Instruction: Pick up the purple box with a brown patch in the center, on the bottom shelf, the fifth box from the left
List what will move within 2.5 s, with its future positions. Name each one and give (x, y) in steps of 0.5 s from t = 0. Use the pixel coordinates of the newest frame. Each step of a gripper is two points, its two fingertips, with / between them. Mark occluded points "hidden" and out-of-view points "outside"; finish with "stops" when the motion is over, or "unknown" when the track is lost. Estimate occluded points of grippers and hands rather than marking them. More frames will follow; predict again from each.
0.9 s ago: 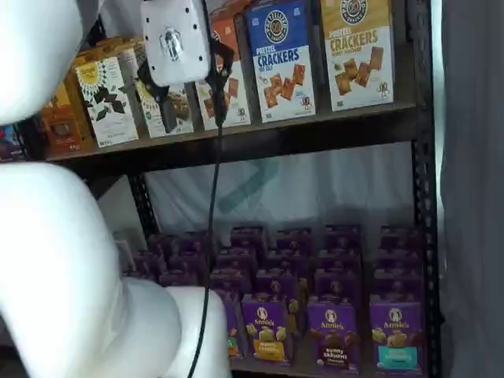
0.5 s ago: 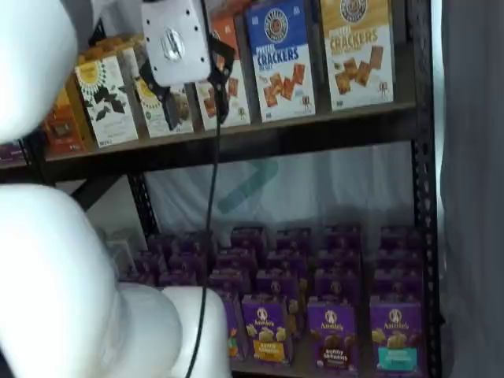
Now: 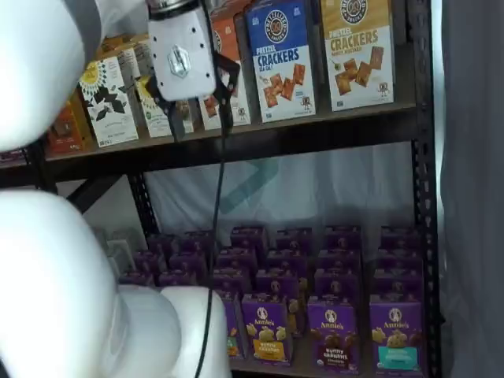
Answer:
gripper: (181, 133)/(225, 127) (193, 162)/(235, 157) (217, 201)/(257, 195) (242, 247)/(280, 245) (250, 275)/(285, 276) (262, 290)/(295, 288)

